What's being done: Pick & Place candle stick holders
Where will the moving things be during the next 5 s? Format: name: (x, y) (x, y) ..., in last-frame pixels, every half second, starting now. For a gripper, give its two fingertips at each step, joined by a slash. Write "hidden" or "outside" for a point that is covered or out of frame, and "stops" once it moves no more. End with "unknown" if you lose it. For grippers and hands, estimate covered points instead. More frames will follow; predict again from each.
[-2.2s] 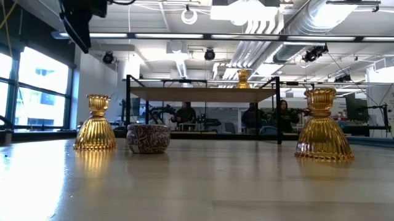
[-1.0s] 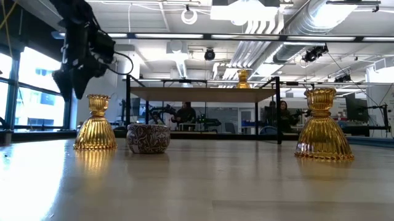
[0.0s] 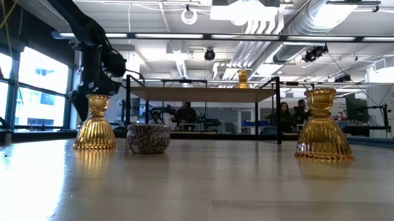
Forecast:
robot's left gripper: (86, 122)/(97, 120) (86, 121)/(97, 121) (86, 122)/(98, 121) (83, 131)/(94, 131) (85, 132)/(97, 131) (85, 132)/(97, 131) (86, 132)/(99, 132) (84, 136)/(98, 136) (83, 138)/(93, 140) (82, 137)/(91, 140) (72, 135)/(80, 136)

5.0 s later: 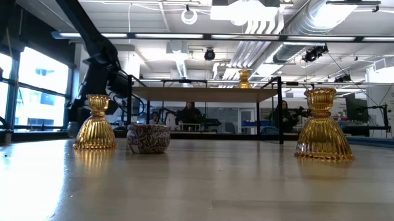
small blue-grey ceramic candle holder: (76, 130) (69, 112) (62, 90) (67, 69) (83, 51) (103, 32) (132, 38) (156, 40) (161, 62) (163, 77) (164, 83)
robot's left gripper: (72, 135)/(80, 136) (63, 117)/(67, 119) (46, 94)/(47, 93) (58, 77)/(60, 74) (81, 56)/(84, 49) (97, 41)/(100, 30) (133, 53)/(135, 45) (158, 50)/(162, 43) (158, 71)/(165, 65) (162, 88)/(169, 86) (161, 89)/(167, 87)

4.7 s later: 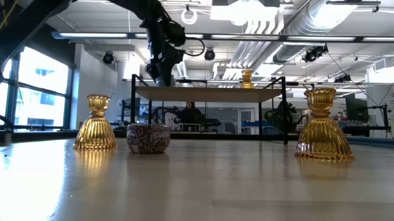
robot's left gripper: (162, 89)/(168, 87) (160, 90)/(167, 87) (161, 90)/(167, 86) (161, 90)/(167, 86) (161, 90)/(168, 85) (162, 89)/(169, 85) (164, 84)/(172, 79) (164, 59)/(172, 50) (170, 15)/outside (138, 9)/outside (99, 49)/(76, 49)

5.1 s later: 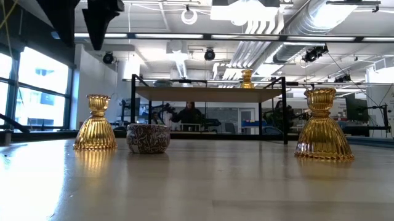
robot's left gripper: (98, 52)/(72, 49) (114, 62)/(94, 52) (112, 72)/(93, 57) (95, 94)/(76, 82) (110, 93)/(94, 88) (113, 103)/(96, 102) (114, 103)/(97, 101) (110, 109)/(93, 110) (112, 108)/(97, 110) (110, 109)/(97, 109) (109, 113)/(102, 114)

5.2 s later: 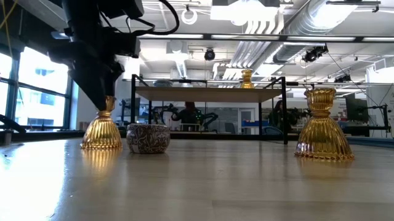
gold ribbed candlestick holder: (102, 123) (105, 123) (103, 123) (103, 123) (103, 123) (103, 123) (98, 105) (104, 79) (118, 48) (137, 21) (182, 0)
robot's left gripper: (108, 117)/(101, 118) (110, 116)/(104, 118) (108, 116)/(100, 118) (107, 116)/(100, 118) (107, 117)/(99, 118) (106, 117)/(99, 118) (103, 106)/(95, 107) (115, 44)/(106, 38) (124, 19)/(116, 13) (139, 5)/outside outside

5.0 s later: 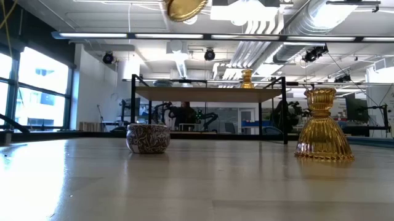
gold ribbed candlestick holder: (182, 0) (195, 0) (195, 0) (196, 0) (196, 0) (199, 1) (213, 9) (271, 0) hidden hidden hidden
robot's left gripper: outside outside outside outside outside outside outside outside (169, 7)/outside (155, 39)/(150, 19) (151, 41)/(146, 23)
robot's right gripper: outside outside outside/(193, 11) outside/(190, 7) outside/(189, 3) outside/(191, 7) (196, 3)/(205, 20) outside outside outside outside

